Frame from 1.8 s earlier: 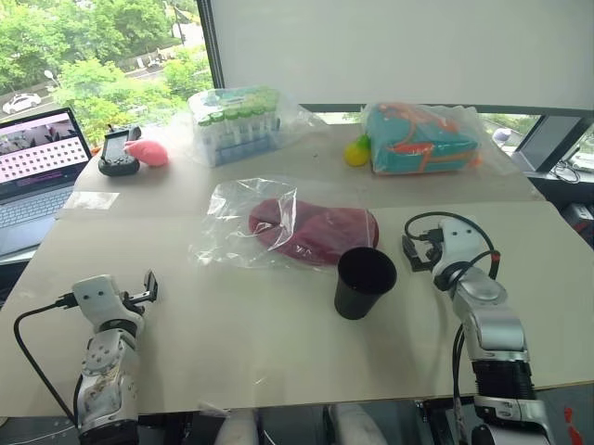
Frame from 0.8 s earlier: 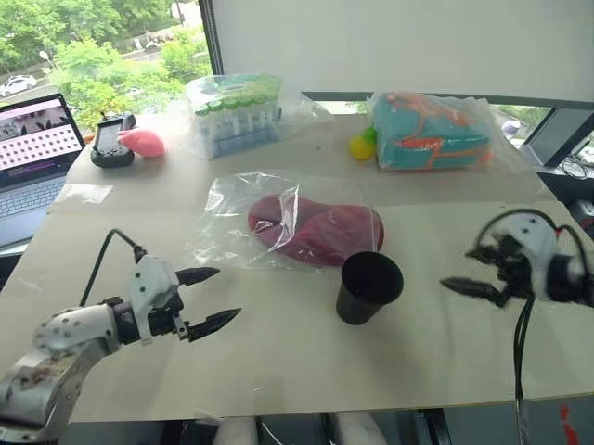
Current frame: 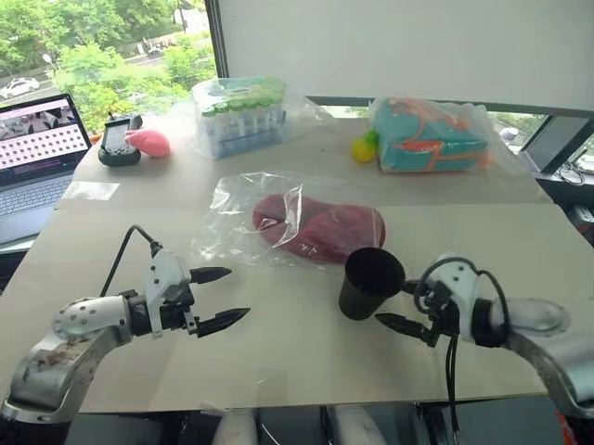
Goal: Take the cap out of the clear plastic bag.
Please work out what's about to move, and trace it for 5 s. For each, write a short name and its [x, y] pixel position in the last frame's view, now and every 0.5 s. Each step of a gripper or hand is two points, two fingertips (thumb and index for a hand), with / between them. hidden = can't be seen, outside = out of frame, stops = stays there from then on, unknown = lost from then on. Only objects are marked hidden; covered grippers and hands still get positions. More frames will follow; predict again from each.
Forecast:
black cup: [370, 283] [366, 278] [360, 276] [359, 273] [394, 218] [441, 169] [472, 186] [478, 199] [481, 199] [487, 195] [493, 191]
white VR controller: hidden hidden hidden hidden hidden hidden [217, 138] [221, 159] [168, 158] [73, 130] [53, 150]
filled whitish plastic bag: hidden hidden [7, 97] [41, 100] [63, 102] [59, 100] [51, 101] [46, 104] hidden hidden [46, 104]
right gripper: [374, 315]/[394, 284] [346, 303]/[380, 278] [328, 295]/[368, 274] [330, 292]/[366, 272] [360, 240]/[395, 224] [408, 185]/[443, 175] [448, 192]/[481, 181] [449, 203]/[484, 190] [453, 203]/[488, 191] [460, 197]/[495, 187] [462, 192]/[497, 184]
human hand on the right: outside outside outside outside outside outside [215, 35]/[269, 150] [229, 55]/[274, 174] [152, 18]/[249, 172] [42, 0]/[209, 154] [0, 36]/[202, 170]

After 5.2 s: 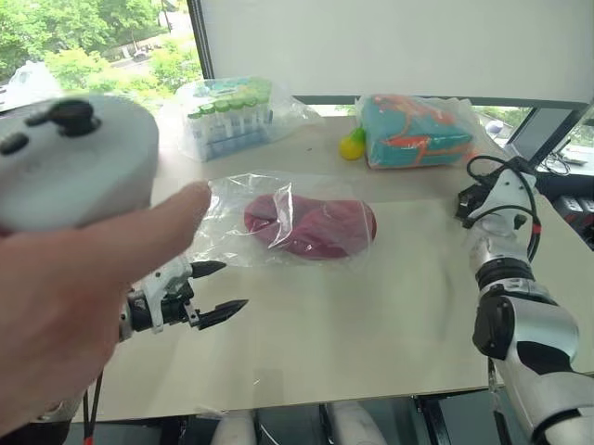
black cup: [496, 190] [489, 188] [491, 192] [494, 195] [499, 197] stops
red baseball cap: [312, 227] [312, 227] [316, 226] [319, 226] [323, 226] [327, 226] [329, 226] [329, 224] [331, 217] [314, 215] [289, 225]
clear plastic bag: [279, 221] [279, 221] [285, 220] [287, 219] [292, 218] [297, 218] [299, 218] [300, 216] [304, 210] [287, 208] [261, 215]
filled whitish plastic bag: [46, 104] [46, 104] [58, 102] [63, 102] [70, 100] stops
left gripper: [226, 264]/[249, 299] [226, 267]/[248, 302] [234, 268]/[255, 304] [241, 263]/[260, 301] [259, 245]/[271, 286] [288, 233]/[294, 272] [297, 234]/[297, 272] [324, 224]/[323, 261] [325, 222]/[328, 233] [301, 225]/[302, 229] [268, 233]/[268, 238]
right gripper: [463, 192]/[498, 184] [462, 181]/[500, 170] [397, 236]/[426, 221] [354, 302]/[372, 270] [357, 301]/[378, 270] [363, 295]/[386, 267] [362, 292]/[386, 266] [364, 288]/[389, 263] [383, 275]/[412, 252] [384, 277]/[413, 253] [377, 275]/[406, 252]

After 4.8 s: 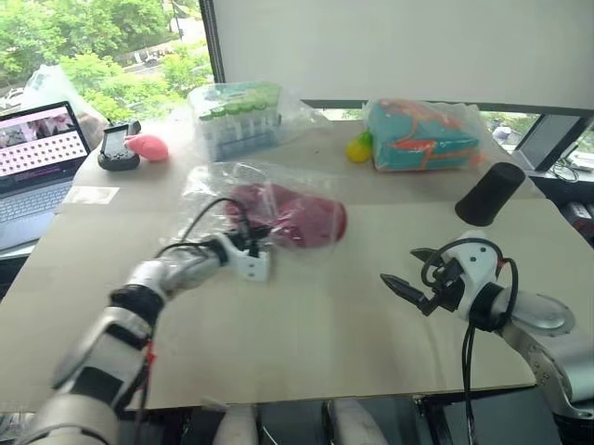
black cup: [490, 194] [517, 205] [514, 203] [512, 202] [506, 200] stops
red baseball cap: [288, 215] [291, 240] [289, 236] [289, 235] [284, 236] [281, 236] [281, 236] [280, 235] [277, 231] [265, 222] [262, 211]
clear plastic bag: [258, 209] [265, 223] [266, 221] [266, 220] [262, 221] [260, 222] [260, 222] [259, 221] [260, 213] [257, 201] [257, 193]
filled whitish plastic bag: [62, 106] [90, 95] [87, 96] [85, 96] [78, 98] [73, 99] stops
left gripper: [270, 228]/[270, 233] [265, 241]/[265, 245] [259, 235]/[258, 241] [243, 228]/[237, 243] [218, 226]/[223, 248] [190, 223]/[212, 245] [262, 251]/[277, 279] [291, 258]/[302, 290] [272, 257]/[277, 267] [246, 238]/[249, 242] [241, 205]/[244, 208]
right gripper: [380, 274]/[409, 251] [373, 275]/[402, 252] [370, 277]/[399, 254] [367, 276]/[395, 253] [356, 271]/[384, 246] [349, 270]/[373, 242] [348, 265]/[373, 239] [355, 261]/[383, 238] [356, 263]/[384, 240] [342, 274]/[367, 248] [302, 273]/[324, 237]

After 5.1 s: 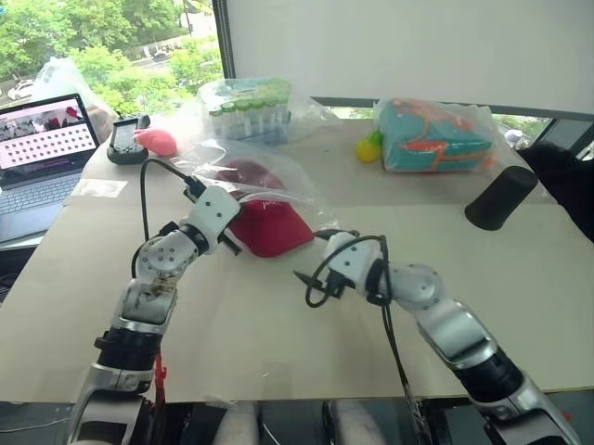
red baseball cap: [263, 209] [265, 208] [266, 208] [265, 207] [264, 205] [265, 204] [267, 202] [299, 172] [332, 107] [339, 134] [323, 174]
clear plastic bag: [257, 192] [257, 192] [260, 192] [259, 193] [258, 193] [255, 195] [249, 195] [249, 203] [252, 207] [258, 217] [257, 220]
filled whitish plastic bag: [73, 99] [73, 99] [73, 99] [71, 100] [68, 100] [67, 100] [67, 100] [65, 101] stops
left gripper: [241, 197]/[244, 201] [243, 195]/[246, 198] [247, 195]/[250, 198] [246, 196]/[249, 200] [245, 197]/[248, 201] [242, 204]/[245, 207] [235, 219]/[238, 223] [236, 228]/[238, 232] [238, 237]/[241, 242] [240, 251]/[240, 262] [235, 259]/[235, 275]
right gripper: [293, 272]/[314, 234] [283, 248]/[295, 211] [283, 248]/[291, 226] [285, 245]/[291, 225] [286, 242]/[291, 225] [287, 234]/[290, 226] [292, 220]/[295, 214] [345, 170]/[348, 162] [400, 96]/[403, 87] [371, 130]/[376, 118] [334, 206]/[341, 185]

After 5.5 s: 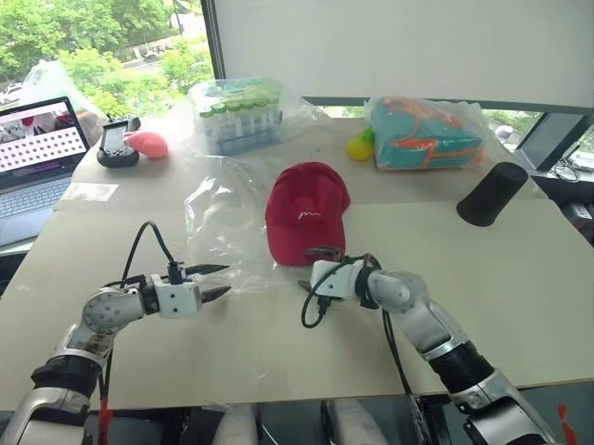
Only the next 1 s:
left gripper: [230, 266]/[231, 287] [221, 271]/[231, 311] [152, 267]/[186, 284]
right gripper: [298, 282]/[305, 252] [307, 278]/[318, 240] [351, 233]/[375, 216]

